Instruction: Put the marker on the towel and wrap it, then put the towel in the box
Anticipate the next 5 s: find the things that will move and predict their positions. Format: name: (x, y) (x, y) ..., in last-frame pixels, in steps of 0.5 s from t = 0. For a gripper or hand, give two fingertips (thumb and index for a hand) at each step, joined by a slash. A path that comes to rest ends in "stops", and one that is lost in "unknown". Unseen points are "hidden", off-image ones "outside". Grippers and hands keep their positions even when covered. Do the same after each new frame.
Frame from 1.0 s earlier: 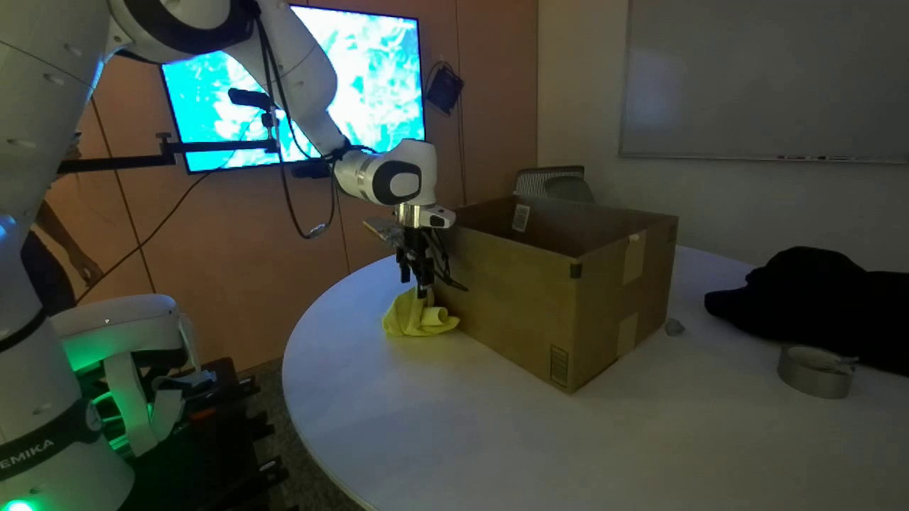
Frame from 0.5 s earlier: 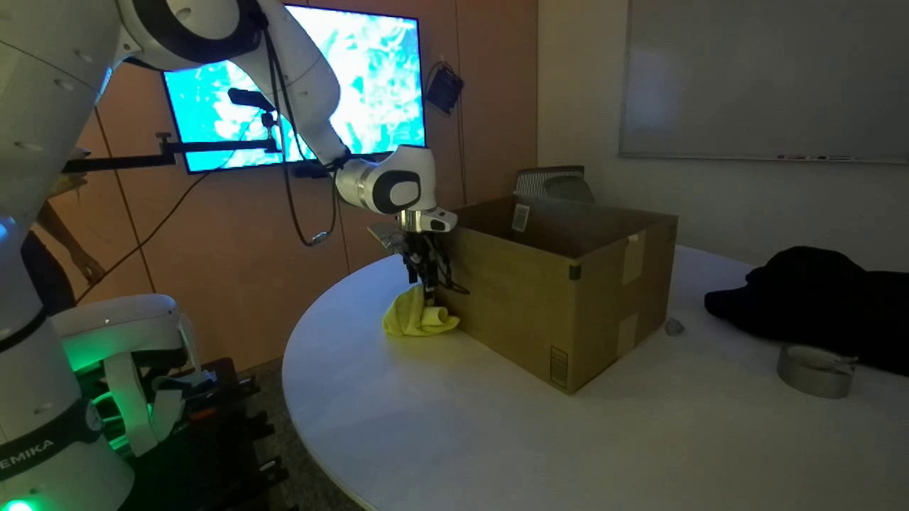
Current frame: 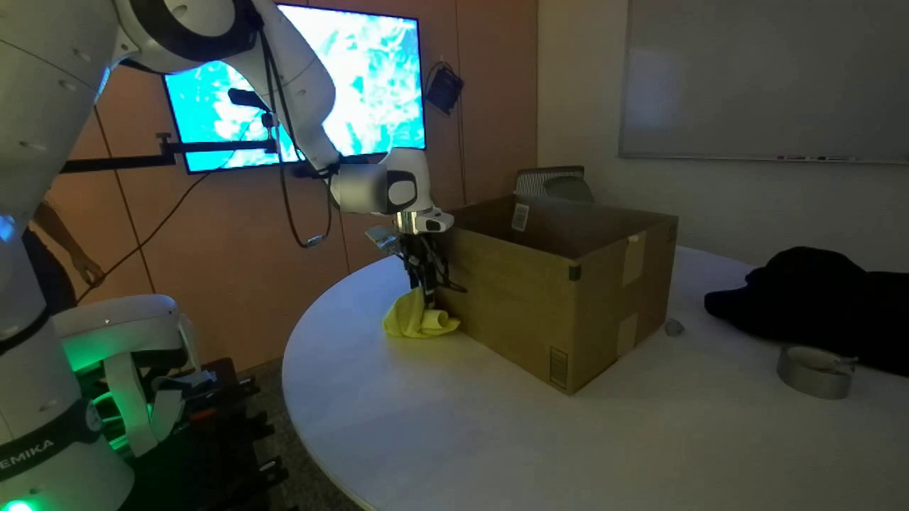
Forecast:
yellow towel: (418, 317) (418, 317) (418, 318) (418, 318) (421, 318) (426, 320) (429, 320) (435, 310) (453, 254) (467, 202) (490, 210)
human hand on the left: outside outside outside outside outside outside outside outside outside (49, 19)/(68, 50) (120, 62)/(132, 90)
gripper: (429, 302)/(416, 289) (408, 304)/(398, 295) (394, 302)/(386, 290) (401, 322)/(393, 307) (409, 343)/(402, 326) (413, 340)/(409, 324) (417, 335)/(416, 330) (416, 336)/(414, 333) (437, 289)/(435, 286) (458, 207)/(455, 205) (476, 211)/(473, 209)

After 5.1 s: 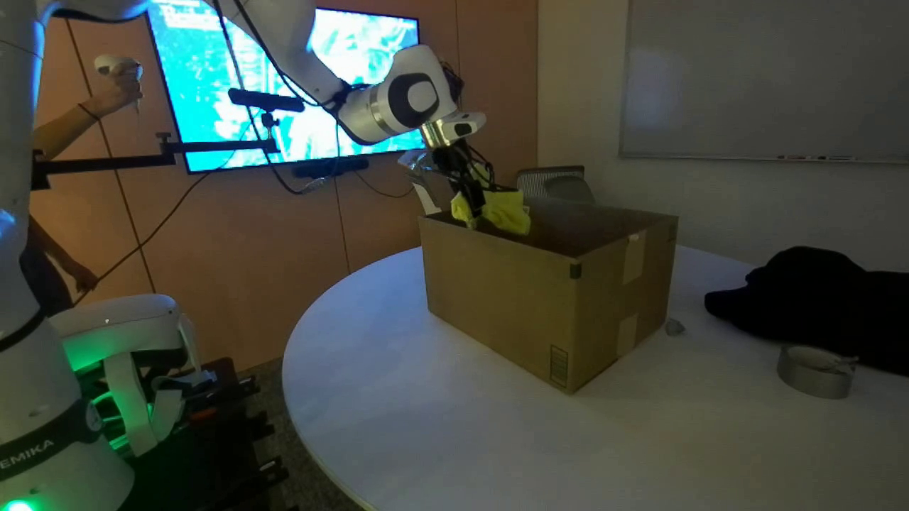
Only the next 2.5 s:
yellow towel: (493, 212) (510, 247) hidden hidden hidden hidden
gripper: (479, 217)/(476, 215) (508, 244)/(499, 239) (516, 216)/(496, 210) (465, 200)/(443, 194) (381, 213)/(366, 203) (335, 235)/(324, 221)

